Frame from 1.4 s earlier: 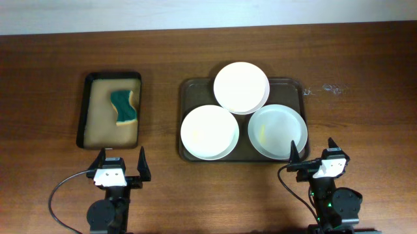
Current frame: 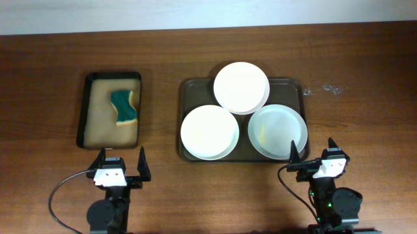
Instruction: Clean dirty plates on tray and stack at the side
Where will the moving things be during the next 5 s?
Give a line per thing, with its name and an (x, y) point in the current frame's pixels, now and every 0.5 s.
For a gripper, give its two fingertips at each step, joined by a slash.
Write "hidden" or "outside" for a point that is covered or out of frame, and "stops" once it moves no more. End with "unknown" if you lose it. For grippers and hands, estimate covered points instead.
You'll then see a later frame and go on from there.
robot's left gripper: (106, 149)/(141, 147) (106, 149)/(141, 147) (106, 149)/(141, 147) (106, 149)/(141, 147) (106, 149)/(141, 147) (106, 149)/(141, 147) (106, 149)/(141, 147) (106, 149)/(141, 147) (122, 134)/(159, 148) (106, 95)/(136, 92) (115, 107)/(127, 104)

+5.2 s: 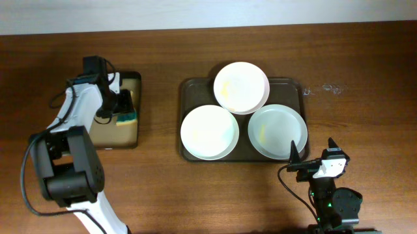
green and yellow sponge: (124, 107) (123, 108) (122, 108) (118, 99) (109, 88) (106, 93) stops
robot's left gripper: (119, 111)/(134, 108) (121, 112)/(129, 110) (110, 113)/(137, 108) (119, 101)/(119, 101) (115, 106)/(115, 106) (107, 105)/(107, 105) (103, 99)/(103, 99) (104, 99)/(104, 99) (105, 100)/(105, 100) (105, 100)/(105, 100) (104, 97)/(104, 97)
robot's right gripper: (293, 142)/(328, 139) (293, 142)/(328, 139) (293, 142)/(328, 139) (293, 142)/(328, 139) (293, 142)/(328, 139) (293, 142)/(328, 139) (281, 154)/(315, 132) (281, 121)/(298, 113) (227, 122)/(241, 121) (227, 121)/(241, 119) (234, 128)/(235, 128)

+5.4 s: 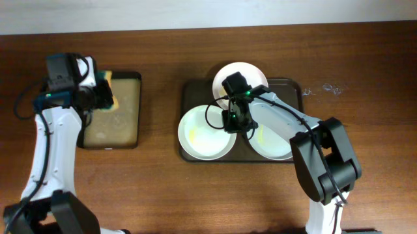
green and yellow sponge: (106, 91) (143, 96) (191, 112) (204, 134) (192, 129) (201, 129) (176, 104) stops
white plate: (207, 133) (209, 134) (211, 134) (211, 134) (208, 133) (211, 132) (218, 122) (232, 109) (247, 95) (310, 89) (345, 90)
robot's left gripper: (106, 95)/(106, 95) (136, 86)/(136, 86) (201, 123)/(201, 123) (205, 138)/(205, 138) (194, 119)/(194, 119) (203, 135)/(203, 135) (175, 103)/(175, 103) stops
robot's right gripper: (230, 129)/(235, 128) (236, 133)/(237, 133) (239, 133)/(240, 133) (240, 133)/(240, 133) (238, 133)/(238, 133) (238, 133)/(238, 133) (247, 113)/(247, 113) (249, 88)/(249, 88) (250, 83)/(250, 83) (359, 92)/(360, 92) (346, 91)/(367, 107)

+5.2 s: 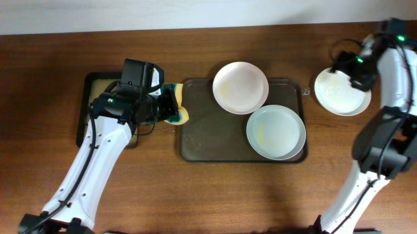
green and yellow sponge: (175, 104) (175, 104) (175, 104) (180, 104) (194, 110) (205, 119) (192, 116) (203, 120) (180, 107) (171, 97) (170, 97)
pale pink plate: (240, 88) (240, 88) (237, 88) (219, 111) (210, 122) (210, 123) (208, 124) (208, 124) (222, 108) (242, 80) (272, 75)
robot's left gripper: (175, 106)/(175, 106) (175, 106)/(175, 106) (175, 106)/(175, 106) (176, 101)/(176, 101) (202, 109)/(202, 109) (206, 123)/(206, 123) (191, 109)/(191, 109) (200, 123)/(200, 123) (169, 103)/(169, 103) (169, 96)/(169, 96) (169, 97)/(169, 97)
robot's right gripper: (322, 70)/(345, 82) (256, 85)/(270, 86) (262, 92)/(263, 92) (239, 113)/(240, 113) (237, 121)/(238, 121) (237, 121)/(237, 121) (236, 122)/(236, 122) (235, 121)/(235, 121) (246, 108)/(246, 108) (257, 69)/(257, 68) (267, 58)/(268, 58)

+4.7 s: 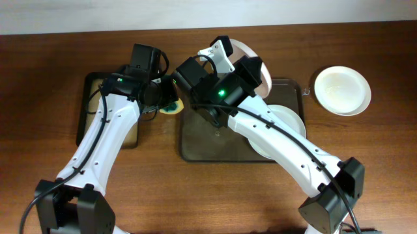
green and yellow sponge: (169, 97) (170, 97) (170, 97) (170, 97) (170, 97) (170, 97) (171, 97) (173, 97) (212, 98) (213, 108) (203, 120)
pale pink plate: (249, 70) (288, 78) (327, 86) (343, 90) stops
pale blue plate: (276, 132) (276, 132) (276, 132) (276, 132) (276, 132) (276, 132) (276, 132) (256, 130) (242, 122) (234, 122) (227, 125)
robot's left gripper: (169, 97)/(169, 97) (169, 98)/(169, 98) (169, 98)/(169, 98) (169, 98)/(169, 98) (169, 98)/(169, 98) (170, 98)/(170, 98) (170, 98)/(170, 98) (172, 99)/(172, 99) (213, 97)/(213, 97) (229, 114)/(229, 114) (199, 118)/(199, 118)
robot's right gripper: (261, 60)/(262, 60) (303, 70)/(303, 70) (373, 99)/(375, 100) (336, 93)/(346, 99) (289, 133)/(308, 136) (293, 130)/(308, 131) (292, 132)/(306, 133) (275, 130)/(282, 131) (271, 124)/(271, 124) (256, 126)/(256, 126) (254, 126)/(254, 126)

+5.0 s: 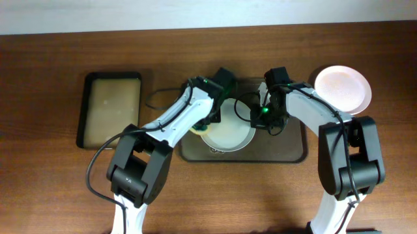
green and yellow sponge: (203, 120) (225, 122) (184, 105) (198, 105) (156, 91) (125, 101) (115, 111) stops
pale blue plate: (227, 125) (227, 125) (229, 129) (265, 95) (278, 94) (283, 94) (268, 79) (273, 69) (344, 77) (345, 87) (343, 89)
robot's left gripper: (199, 118)/(199, 118) (225, 121)/(225, 121) (181, 105)/(181, 105) (197, 104)/(197, 104) (187, 105)/(187, 105) (110, 106)/(117, 103) (86, 89)/(117, 74) stops
robot's right gripper: (254, 126)/(254, 126) (255, 127)/(255, 127) (257, 132)/(257, 132) (295, 92)/(295, 92) (307, 85)/(308, 85) (306, 86)/(306, 85) (289, 72)/(289, 72) (285, 58)/(286, 58) (376, 86)/(376, 86) (362, 87)/(386, 102) (335, 95)/(368, 109)

